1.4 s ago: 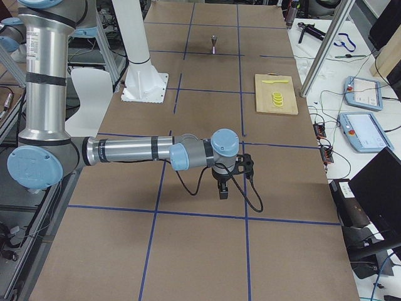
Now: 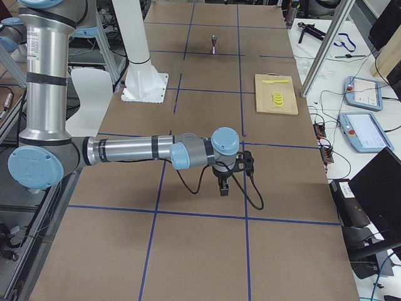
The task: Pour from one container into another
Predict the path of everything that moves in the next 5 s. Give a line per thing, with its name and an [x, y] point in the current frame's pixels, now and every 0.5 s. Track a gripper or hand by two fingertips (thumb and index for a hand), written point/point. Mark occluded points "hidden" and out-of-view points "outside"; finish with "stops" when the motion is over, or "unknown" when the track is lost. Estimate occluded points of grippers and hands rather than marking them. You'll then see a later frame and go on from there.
robot's left gripper: [230, 3]/[226, 7] [225, 21]/[222, 24] [218, 23]/[216, 26] [216, 27]/[214, 31] [213, 28]/[211, 33] [210, 32]/[208, 37] [209, 37]/[207, 42] [210, 42]/[208, 48] [210, 45]/[208, 51] [213, 43]/[211, 50] [216, 44]/[215, 50]
robot's right gripper: [220, 171]/[223, 191] [220, 166]/[224, 186] stops

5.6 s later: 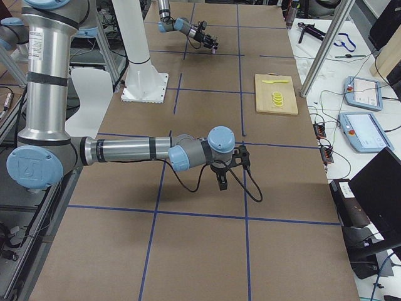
metal jigger: [214, 45] [215, 41] [216, 37] stops
robot's left gripper: [217, 46]/[216, 50] [218, 46]/[218, 48] [221, 41]/[220, 43] stops
robot's right gripper: [217, 166]/[221, 186] [217, 166]/[221, 186] [218, 165]/[222, 184] [218, 150]/[224, 168] [216, 115]/[219, 131] [209, 107]/[209, 120] [200, 115]/[198, 128] [201, 127]/[199, 139] [202, 127]/[200, 139] [206, 131]/[204, 143] [213, 134]/[210, 145]

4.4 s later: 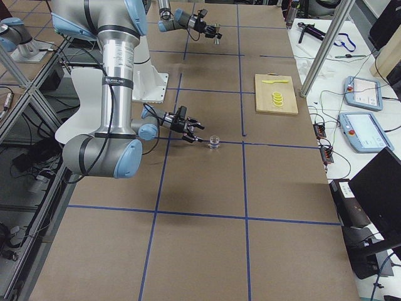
metal jigger: [217, 34] [217, 34] [217, 34] [217, 34] [217, 34] [217, 34] [217, 33] [217, 35] [217, 38] [217, 41] [217, 49]
small clear glass cup: [214, 142] [214, 142] [214, 142] [214, 142] [214, 142] [215, 142] [215, 141] [216, 134] [217, 118] [219, 101] [219, 84]
robot's left gripper: [222, 38]/[221, 40] [222, 38]/[221, 40] [222, 38]/[221, 40] [222, 38]/[221, 40] [222, 38]/[221, 40] [222, 38]/[221, 40] [222, 38]/[221, 39] [222, 37]/[221, 38] [222, 37]/[221, 39] [222, 44]/[221, 45] [222, 54]/[221, 56]
robot's right gripper: [205, 130]/[203, 141] [212, 134]/[210, 145] [215, 136]/[212, 147] [215, 136]/[213, 147] [217, 138]/[215, 149] [218, 138]/[216, 149] [218, 138]/[216, 149] [219, 140]/[218, 147] [220, 127]/[220, 134] [223, 102]/[224, 108] [222, 84]/[223, 90]

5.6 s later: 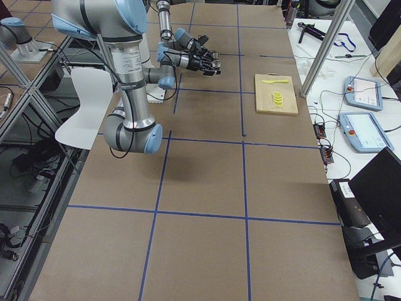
metal jigger: [215, 62] [213, 70] [214, 73] [214, 76] stops
small clear glass cup: [216, 65] [217, 61] stops
robot's left gripper: [221, 67]/[219, 69] [220, 76]/[218, 78] [220, 81]/[219, 82] stops
robot's right gripper: [219, 69]/[221, 74] [220, 64]/[222, 68] [220, 63]/[222, 67] [220, 63]/[222, 67] [221, 61]/[223, 64] [221, 59]/[223, 61] [220, 61]/[222, 62] [219, 61]/[222, 62] [219, 62]/[221, 63] stops

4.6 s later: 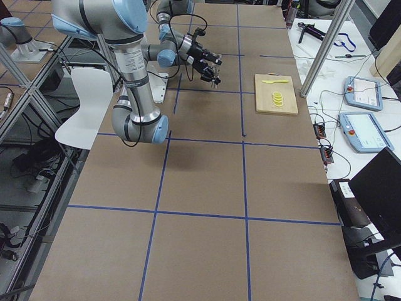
metal jigger: [214, 78] [214, 78] [214, 78] [214, 78] [214, 78] [214, 78] [214, 78] [214, 78] [214, 77] [214, 77] [215, 68]
robot's left gripper: [220, 83]/[218, 85] [220, 84]/[218, 85] [220, 84]/[218, 85] [221, 84]/[219, 85] [220, 84]/[218, 85] [220, 84]/[218, 85] [220, 84]/[218, 85] [220, 84]/[218, 85] [220, 84]/[218, 85] [221, 83]/[219, 84] [222, 72]/[220, 74]

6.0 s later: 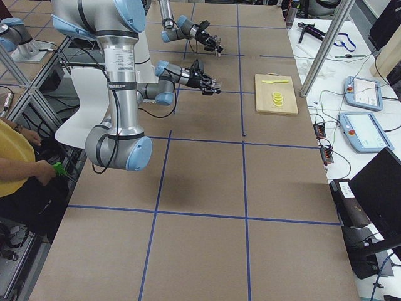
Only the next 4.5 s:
metal jigger: [218, 47] [216, 41] [215, 34] [214, 30] [214, 28] [212, 29] [211, 31] [210, 33] stops
small clear glass cup: [217, 85] [217, 89] [217, 94] [218, 97] [218, 99] [218, 98] [218, 97] stops
green-handled reacher stick: [72, 179] [65, 178] [57, 178] [59, 170] [72, 152] [61, 167] [41, 195] [34, 210] [43, 207] [51, 204]
human hand (in image) on the left: [54, 167]/[54, 176] [43, 162]/[43, 171] [31, 157]/[32, 167] [31, 148]/[31, 158] [46, 133]/[46, 142] [40, 139]/[38, 149] [26, 153]/[22, 164] [27, 158]/[21, 168] [47, 148]/[41, 157] [67, 139]/[61, 146]
human hand (in image, with wristwatch) on the right: [34, 144]/[41, 145] [48, 116]/[57, 116] [63, 89]/[73, 87] [70, 73]/[80, 72] [67, 74]/[76, 75] [57, 97]/[65, 99] [44, 127]/[52, 131] [42, 145]/[48, 150] [55, 144]/[59, 150] [68, 143]/[69, 150]
robot's left gripper: [223, 51]/[221, 53] [221, 38]/[220, 40] [220, 36]/[219, 38] [218, 33]/[217, 35] [218, 32]/[217, 33] [216, 34]/[216, 35] [214, 36]/[214, 37] stops
robot's right gripper: [219, 86]/[220, 93] [220, 93]/[221, 99] [220, 96]/[221, 102] stops

